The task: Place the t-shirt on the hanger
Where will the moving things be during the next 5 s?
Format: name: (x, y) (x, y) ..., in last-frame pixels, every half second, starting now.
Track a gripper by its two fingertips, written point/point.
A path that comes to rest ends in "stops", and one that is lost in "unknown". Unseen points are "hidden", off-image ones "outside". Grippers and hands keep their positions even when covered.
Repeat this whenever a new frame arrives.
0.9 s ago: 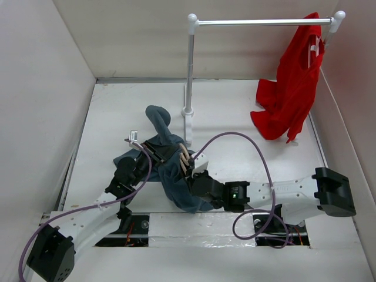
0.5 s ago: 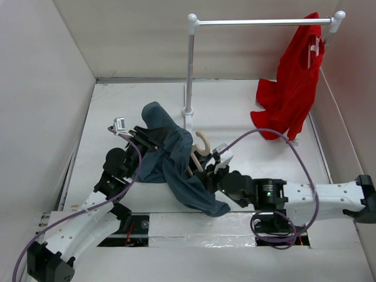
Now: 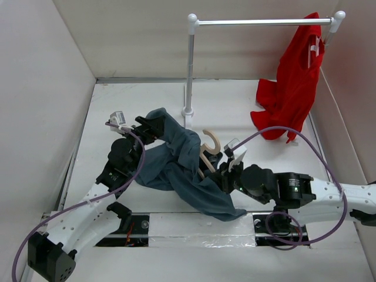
blue-gray t-shirt: (180, 167) (189, 169) (190, 169) (190, 167) (190, 168) (189, 165) (192, 157) (204, 151) (225, 133) (248, 110) (263, 95)
beige wooden hanger: (203, 157) (216, 155) (218, 153) (218, 151) (217, 152) (216, 153) (225, 143) (231, 119) (256, 84) (284, 48) (301, 30)
robot's left gripper: (148, 123)/(163, 116) (136, 111)/(146, 103) (156, 114)/(158, 111) (155, 114)/(159, 111) (158, 111)/(160, 109) (150, 99)/(150, 99) (135, 85)/(136, 84) (136, 92)/(140, 89) (155, 116)/(159, 115) (173, 138)/(178, 138) (176, 138)/(180, 139)
robot's right gripper: (209, 174)/(210, 173) (222, 173)/(223, 172) (223, 170)/(223, 169) (223, 169)/(224, 168) (221, 171)/(222, 170) (222, 172)/(222, 171) (230, 168)/(231, 167) (244, 137)/(245, 137) (254, 107)/(255, 106) (280, 68)/(282, 69) (294, 48)/(295, 48)

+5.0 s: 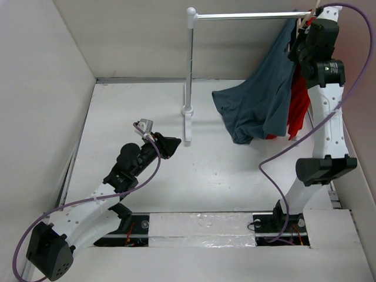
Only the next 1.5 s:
beige wooden hanger: (301, 30) (298, 37) (298, 41) (298, 42)
robot's right gripper: (294, 48)/(295, 48) (291, 59)/(292, 59) (284, 62)/(303, 69) (266, 100)/(285, 99)

